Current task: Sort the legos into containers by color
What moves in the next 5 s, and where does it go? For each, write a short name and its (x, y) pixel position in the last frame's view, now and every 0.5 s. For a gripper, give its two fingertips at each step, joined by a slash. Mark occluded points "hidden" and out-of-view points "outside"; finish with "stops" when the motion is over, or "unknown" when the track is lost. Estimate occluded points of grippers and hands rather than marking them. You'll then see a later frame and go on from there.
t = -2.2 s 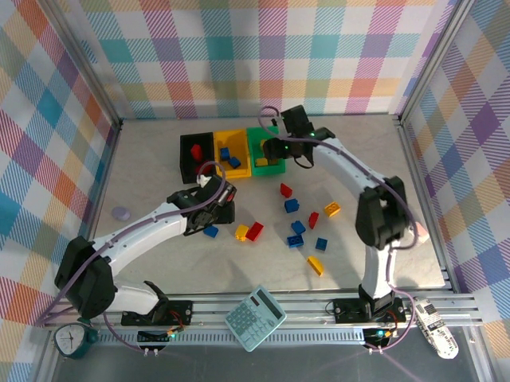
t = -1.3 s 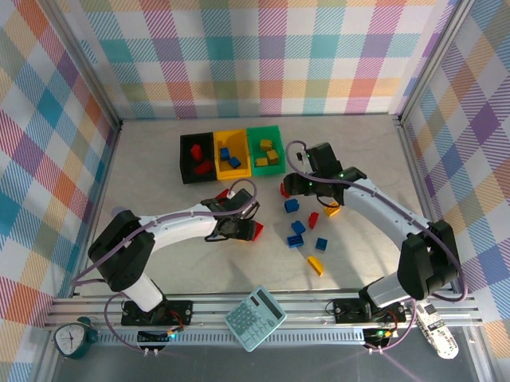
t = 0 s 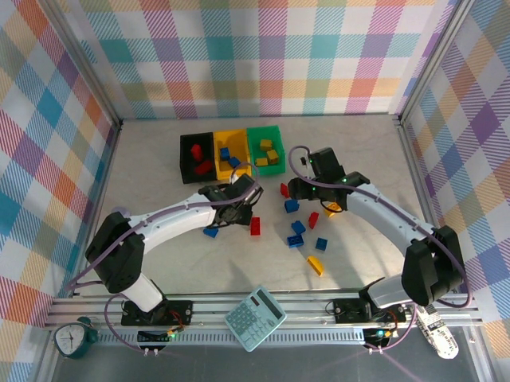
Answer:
blue lego brick: (292, 205) (292, 205) (292, 205) (292, 205) hidden hidden hidden hidden hidden (235, 156) (236, 153)
robot's left gripper: (235, 211)/(243, 213) (248, 155)/(256, 155) (260, 138)/(268, 139) (248, 144)/(267, 144) (222, 153)/(244, 152) (198, 202)/(220, 200) (191, 207)/(214, 204) (188, 221)/(211, 218) (185, 228)/(208, 225) (188, 231)/(212, 227) (190, 235)/(214, 225)
robot's right gripper: (292, 189)/(309, 187) (300, 199)/(317, 197) (303, 213)/(320, 211) (299, 215)/(316, 214) (287, 206)/(305, 203) (287, 206)/(302, 203) (288, 205)/(298, 202) (278, 186)/(288, 184) (247, 154)/(255, 152) (228, 144)/(242, 140) (245, 163)/(260, 157)

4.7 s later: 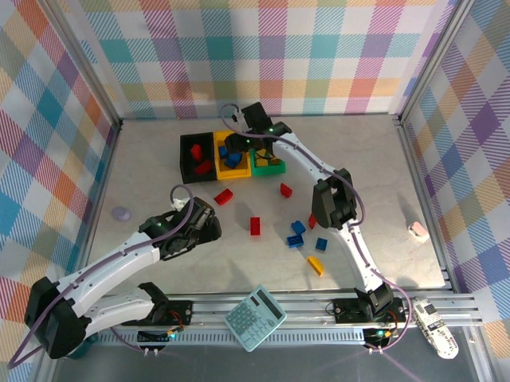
blue lego brick: hidden (210, 231) hidden hidden hidden hidden hidden hidden (231, 161) hidden hidden
robot's left gripper: (189, 234)/(213, 228) (190, 238)/(212, 225) (196, 236)/(215, 221) (200, 240)/(217, 225) (205, 236)/(215, 228) (210, 224)/(216, 219) (218, 176)/(225, 173) (226, 154)/(233, 153) (222, 152)/(235, 150) (217, 160)/(234, 157) (218, 175)/(235, 174)
robot's right gripper: (228, 146)/(243, 142) (254, 168)/(269, 163) (273, 190)/(290, 184) (280, 199)/(296, 194) (281, 200)/(297, 196) (282, 200)/(298, 195) (290, 209)/(307, 205) (293, 212)/(309, 209) (293, 214)/(310, 211) (289, 232)/(307, 228) (289, 244)/(309, 240)

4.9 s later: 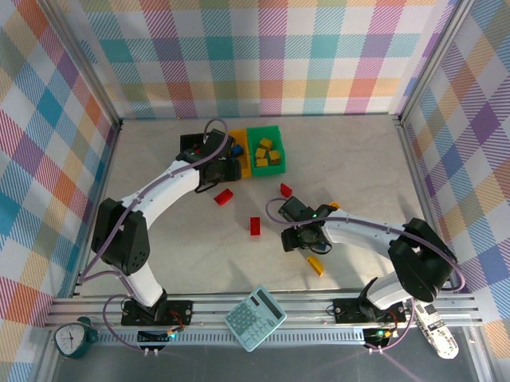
long red lego brick: (255, 226) (255, 226) (255, 226) (255, 226) (255, 226) (255, 226) (255, 226) (255, 226) (255, 226) (254, 226) (238, 202)
blue lego brick: hidden (297, 245) hidden hidden hidden hidden hidden (236, 155) (236, 155) (236, 155) hidden
robot's left gripper: (218, 174)/(235, 172) (213, 178)/(230, 176) (207, 182)/(225, 180) (194, 192)/(213, 189) (190, 199)/(209, 196) (190, 203)/(210, 201) (202, 207)/(223, 207) (231, 218)/(251, 219) (245, 222)/(261, 225) (250, 224)/(259, 226) (236, 205)/(244, 206)
robot's right gripper: (289, 244)/(309, 240) (288, 241)/(304, 238) (292, 242)/(301, 240) (263, 201)/(270, 199) (234, 164)/(241, 162) (227, 145)/(239, 141) (249, 157)/(263, 153) (289, 194)/(304, 194) (301, 194)/(318, 194) (303, 196)/(320, 197) (304, 197)/(320, 197)

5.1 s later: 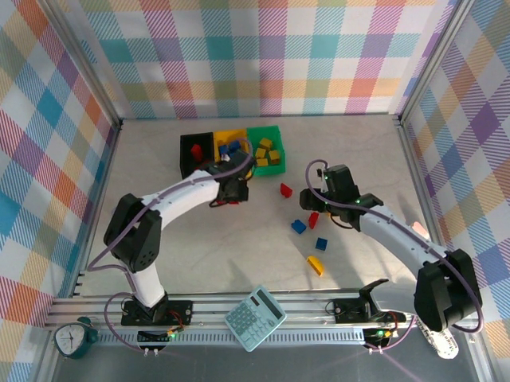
long red lego brick: (234, 196) hidden (207, 156) (209, 155) (211, 155) (211, 155) (211, 155) (211, 155) (211, 155) hidden hidden
narrow red lego brick: (313, 220) (313, 220) (313, 220) (313, 220) (313, 220) (313, 218) (313, 217) hidden hidden hidden (196, 162)
robot's left gripper: (230, 194)/(238, 194) (201, 156)/(209, 155) (202, 153)/(209, 152) (197, 153)/(212, 152) (187, 154)/(204, 151) (195, 178)/(213, 176) (194, 188)/(212, 186) (185, 196)/(204, 192) (175, 200)/(195, 194) stops
robot's right gripper: (304, 197)/(321, 198) (309, 200)/(326, 200) (311, 203)/(328, 203) (310, 205)/(327, 205) (304, 207)/(321, 206) (306, 215)/(320, 215) (309, 219)/(319, 219) (291, 203)/(297, 202) (228, 167)/(233, 166) (200, 152)/(205, 151) (195, 155)/(206, 153)

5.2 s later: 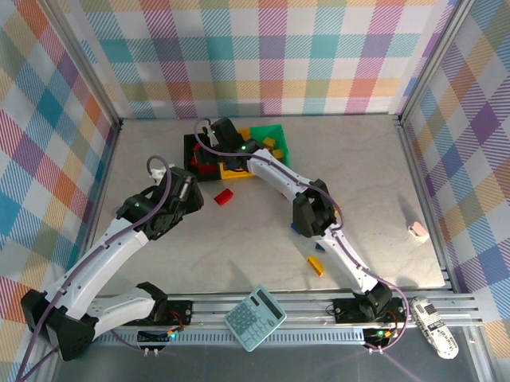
blue lego brick: (321, 244) (321, 244) (321, 244) (321, 244) (321, 244) hidden hidden hidden (227, 144) stops
robot's left gripper: (173, 202)/(194, 195) (192, 207)/(212, 203) (243, 209)/(262, 209) (258, 212)/(277, 214) (256, 212)/(275, 213) (244, 210)/(264, 210) (205, 204)/(226, 202) (192, 213)/(212, 208) (193, 212)/(213, 208) (204, 199)/(224, 200) (213, 193)/(230, 198)
robot's right gripper: (198, 156)/(210, 153) (253, 154)/(267, 150) (303, 208)/(319, 208) (316, 232)/(332, 235) (313, 241)/(327, 242) (316, 242)/(325, 243) (288, 194)/(295, 194) (243, 152)/(249, 151) (227, 141)/(240, 138) (259, 161)/(275, 157) (288, 181)/(308, 177)

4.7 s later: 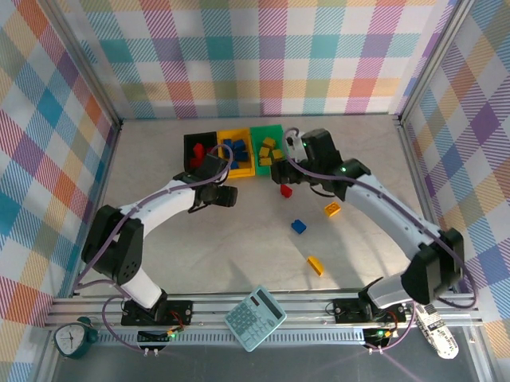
long red lego brick: hidden (223, 197) (224, 197) (221, 192) (212, 174) (203, 157) (204, 159) stops
robot's left gripper: (211, 193)/(230, 196) (218, 190)/(234, 196) (218, 193)/(230, 198) (220, 195)/(226, 197) (195, 158)/(202, 158) (194, 146)/(201, 146) (195, 148)/(209, 148) (187, 150)/(203, 149) (186, 172)/(204, 170) (179, 187)/(198, 185) (174, 191)/(193, 189)
robot's right gripper: (274, 171)/(292, 167) (293, 182)/(314, 178) (301, 185)/(323, 181) (306, 184)/(329, 180) (306, 187)/(329, 184) (307, 191)/(329, 188) (306, 192)/(329, 188) (301, 200)/(323, 197) (298, 220)/(317, 217) (294, 228)/(310, 224) (294, 227)/(307, 224)

